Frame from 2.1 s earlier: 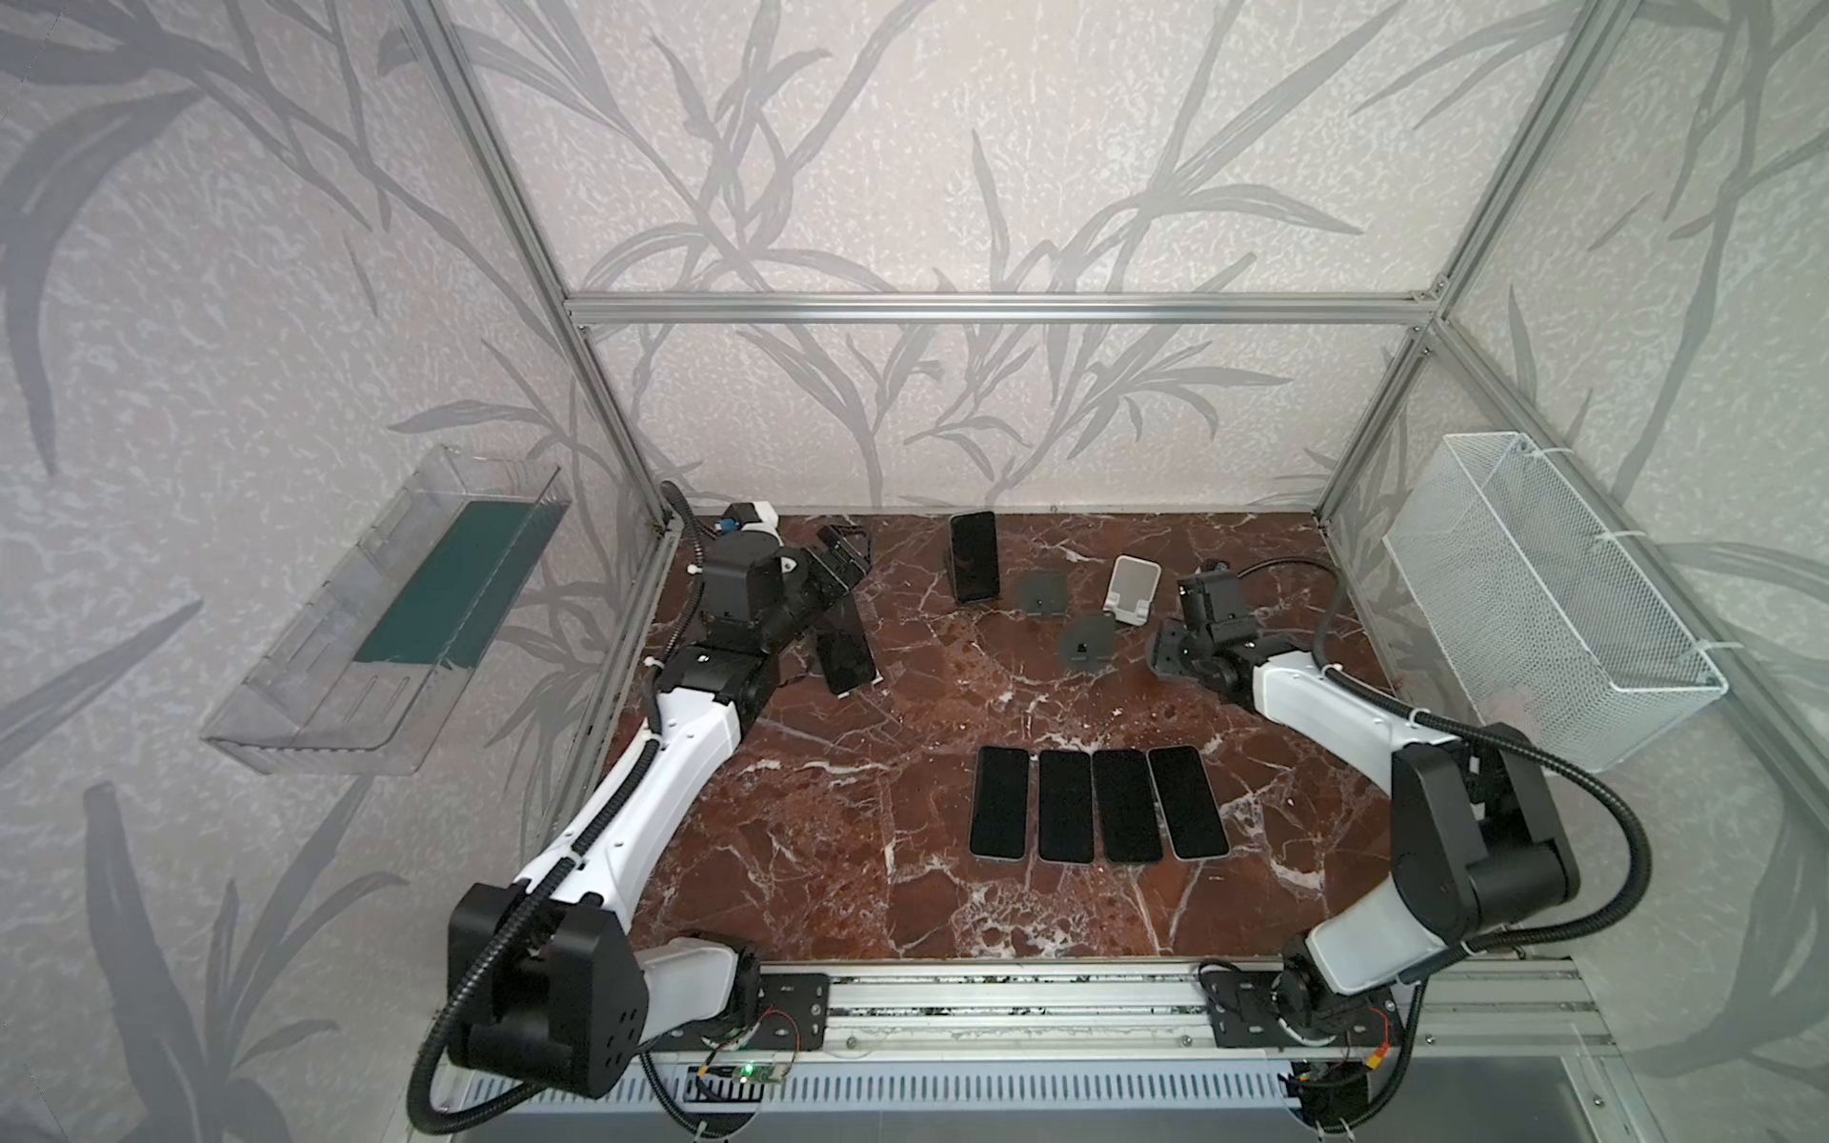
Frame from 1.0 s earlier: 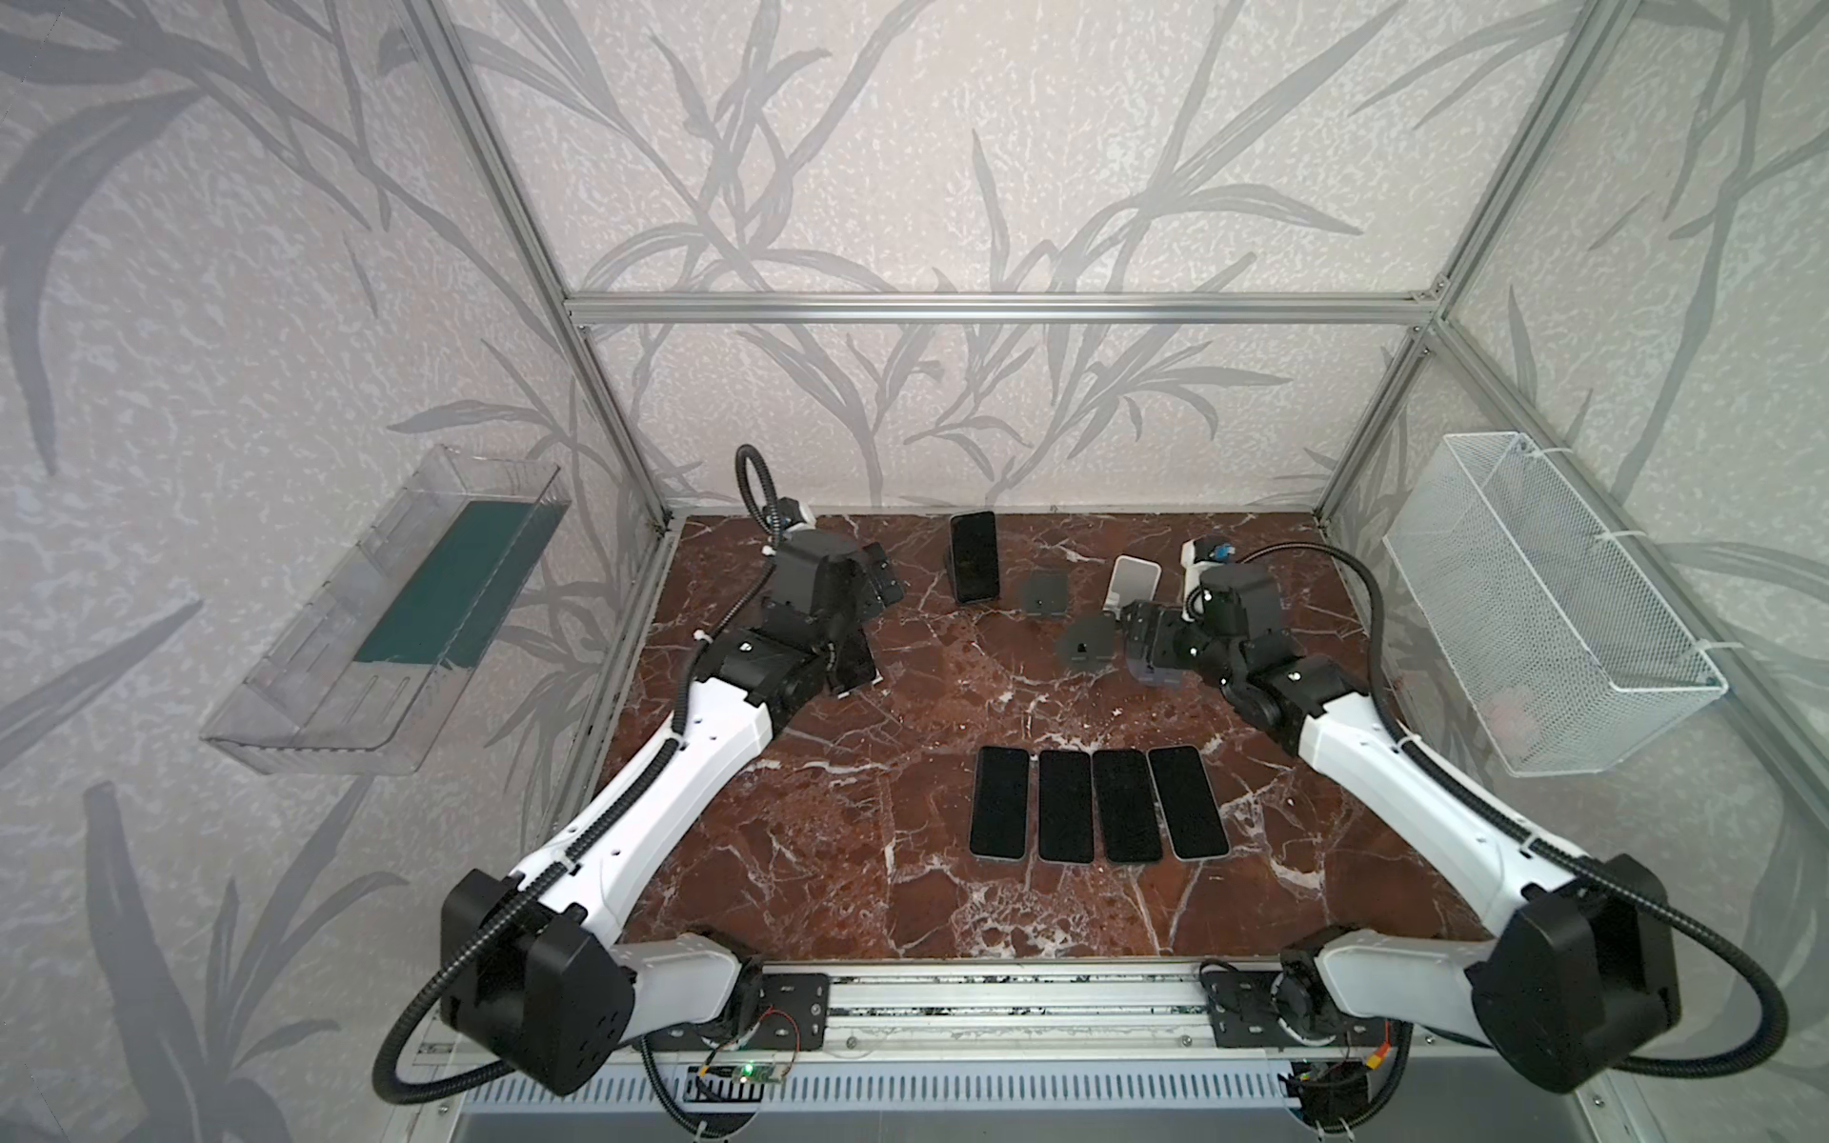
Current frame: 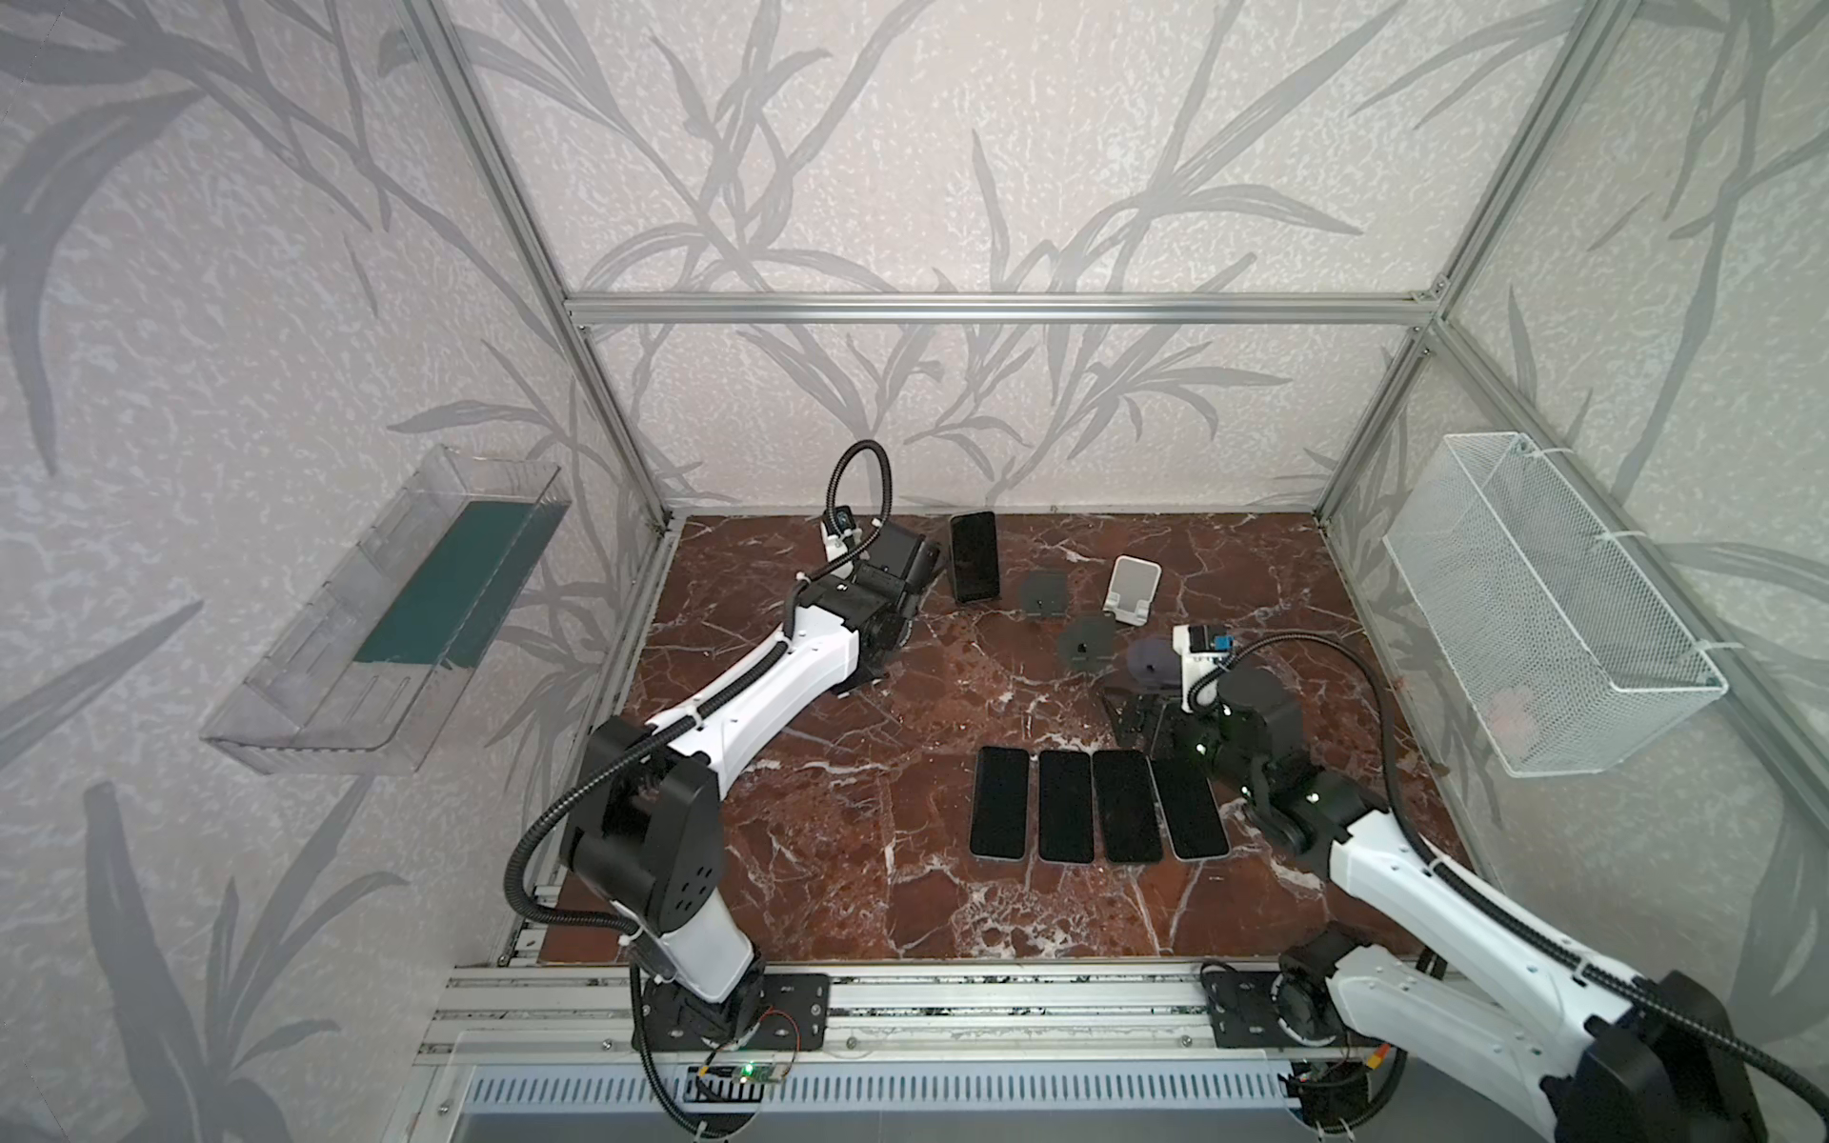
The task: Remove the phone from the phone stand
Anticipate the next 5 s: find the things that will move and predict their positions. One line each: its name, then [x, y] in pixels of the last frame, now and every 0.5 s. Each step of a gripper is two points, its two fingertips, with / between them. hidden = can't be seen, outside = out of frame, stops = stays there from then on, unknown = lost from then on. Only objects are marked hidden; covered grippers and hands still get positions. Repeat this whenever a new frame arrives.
black phone: [843, 646] [843, 646] [843, 646] [843, 646] [843, 646] [843, 646] [843, 646] [846, 646] [868, 684] [901, 747] [919, 779]
robot's left gripper: [805, 604]/[875, 584] [796, 612]/[864, 591] [802, 619]/[868, 598] [802, 634]/[867, 614] [801, 631]/[863, 612] [804, 632]/[857, 616] [808, 630]/[854, 617] [811, 613]/[861, 601] [833, 633]/[887, 626] [877, 726]/[931, 728] [904, 761]/[955, 765]
robot's right gripper: [1101, 691]/[1157, 690] [1097, 698]/[1152, 698] [1089, 701]/[1146, 699] [1079, 713]/[1136, 709] [1077, 714]/[1134, 711] [1075, 717]/[1132, 714] [1075, 718]/[1131, 715] [1074, 719]/[1130, 715] [1042, 723]/[1092, 708] stops

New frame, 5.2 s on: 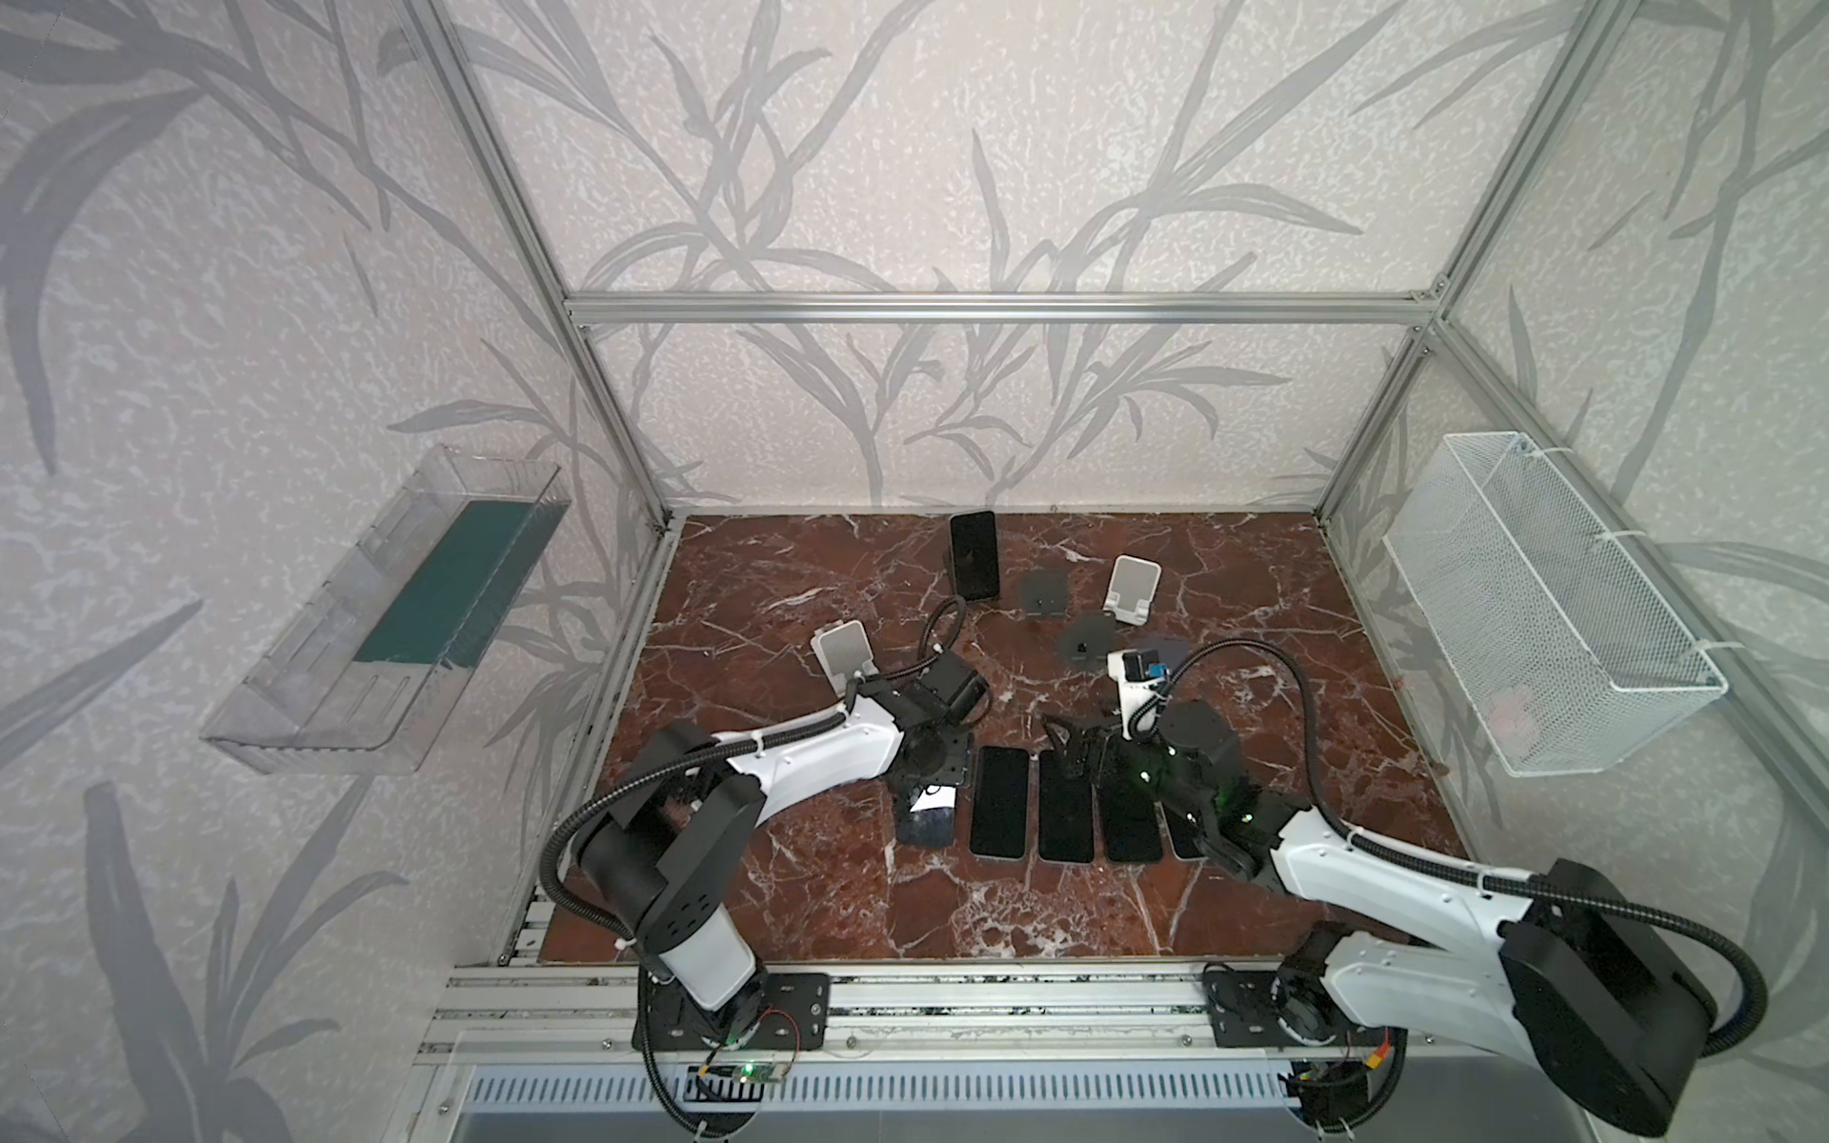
robot's left gripper: [909, 764]/[960, 768] [912, 770]/[962, 775] [911, 769]/[961, 774] [911, 770]/[962, 776] [910, 771]/[963, 776] [914, 773]/[967, 778] [913, 773]/[968, 780] [923, 717]/[982, 725] [927, 674]/[986, 681] [935, 610]/[995, 612] [944, 556]/[1015, 562]
robot's right gripper: [1043, 719]/[1095, 703] [1041, 723]/[1094, 708] [1041, 725]/[1094, 710] [1041, 727]/[1094, 712] [1042, 727]/[1096, 712] [1046, 723]/[1102, 708] [1053, 715]/[1109, 702] [1078, 709]/[1138, 704] stops

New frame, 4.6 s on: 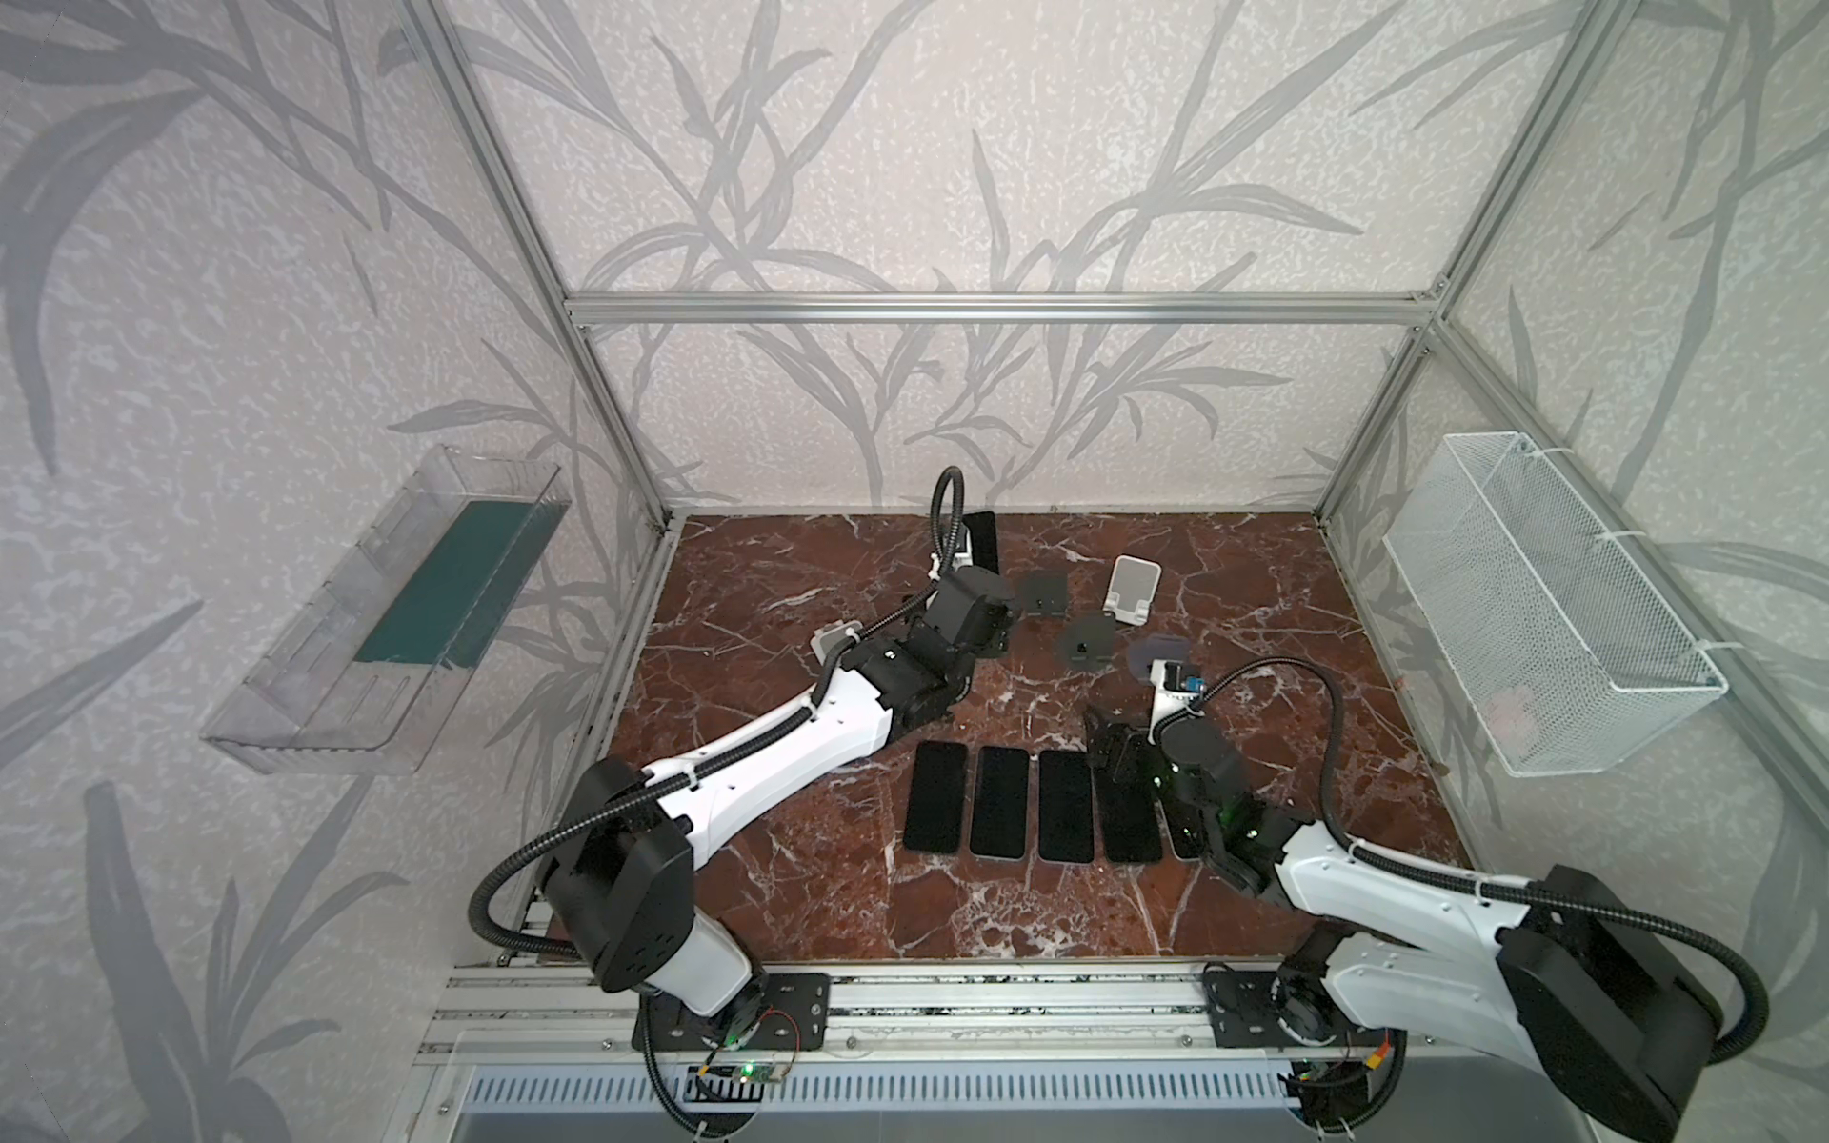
robot's left gripper: [936, 596]/[992, 596] [949, 540]/[1023, 546] [938, 512]/[1006, 508] [943, 523]/[1007, 514] [949, 543]/[1011, 536] [947, 545]/[1007, 538] [945, 547]/[1001, 540] [947, 550]/[997, 546] [951, 544]/[995, 544] [954, 545]/[998, 547] [957, 528]/[1004, 530]

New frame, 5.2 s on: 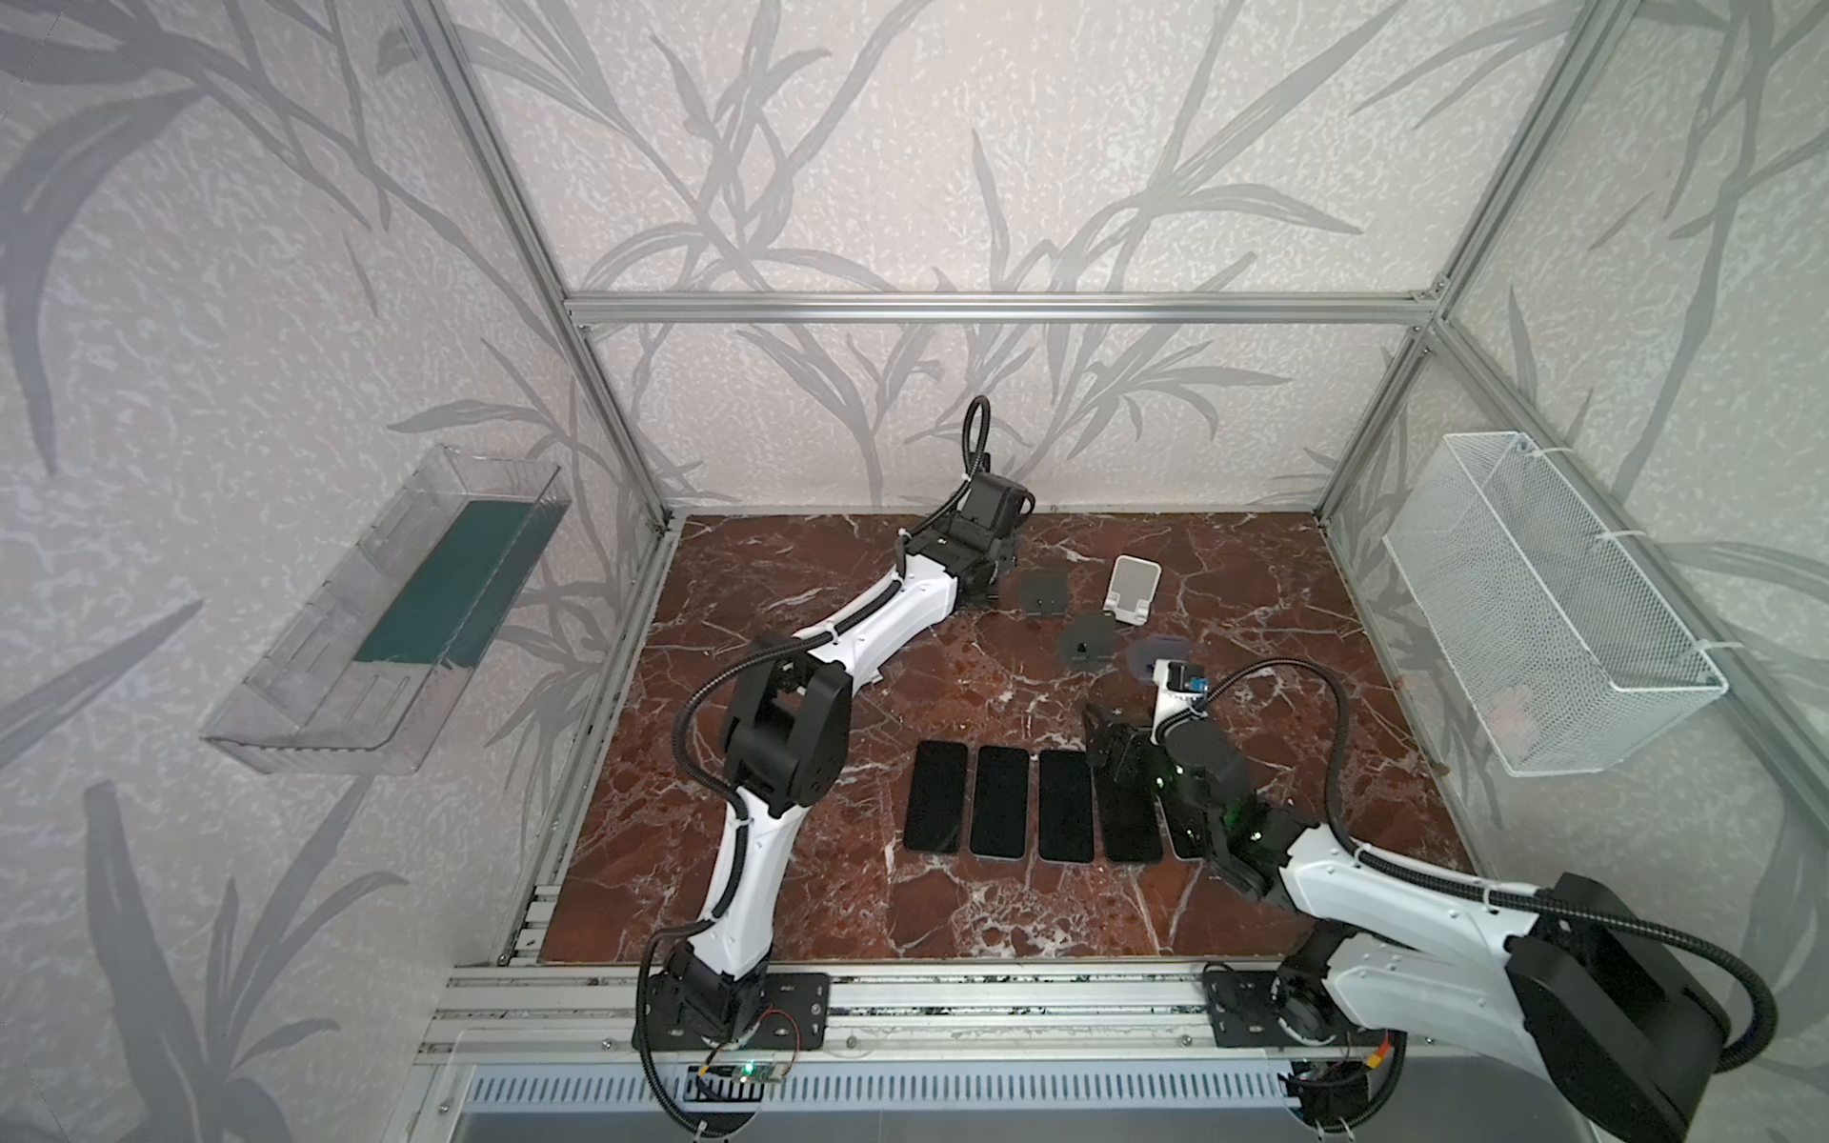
robot's left gripper: [953, 527]/[1001, 529] [907, 568]/[959, 576] [840, 664]/[894, 674] [832, 735]/[884, 745] [848, 765]/[898, 777] stops
robot's right gripper: [1084, 706]/[1147, 708] [1085, 705]/[1147, 707] [1040, 728]/[1095, 716] [1042, 725]/[1099, 714] [1044, 724]/[1101, 713] [1044, 724]/[1101, 713] [1045, 724]/[1102, 713] stops

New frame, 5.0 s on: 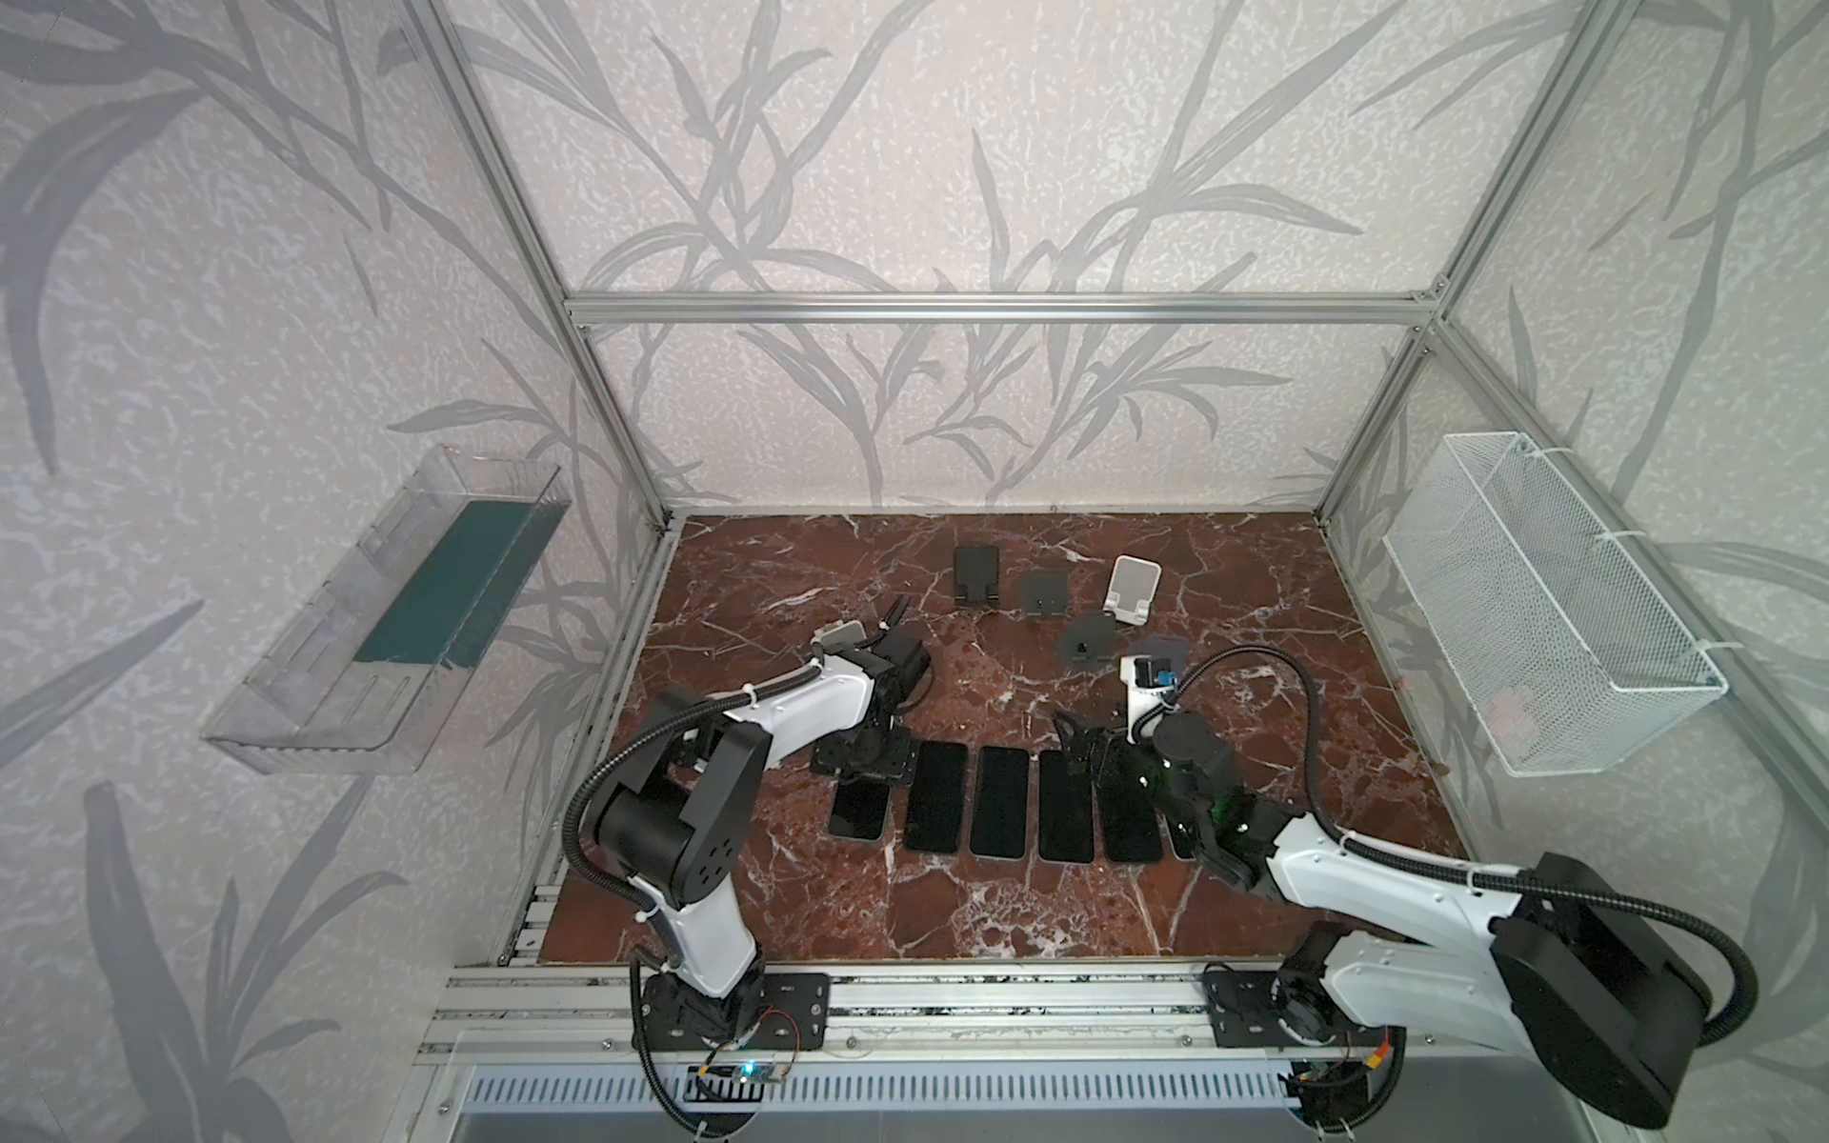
robot's left gripper: [837, 773]/[896, 784] [854, 722]/[916, 731] [769, 651]/[853, 649] [679, 685]/[759, 657] [702, 685]/[772, 666] [703, 663]/[774, 648] [721, 667]/[791, 658] stops
robot's right gripper: [1054, 714]/[1113, 704] [1054, 714]/[1114, 705] [1054, 714]/[1114, 705] [1055, 714]/[1115, 705] [1056, 714]/[1116, 706] [1054, 718]/[1113, 711] [1054, 718]/[1118, 704] [1086, 685]/[1160, 668] [1178, 646]/[1257, 638] [1190, 700]/[1264, 697] [1168, 671]/[1241, 663]

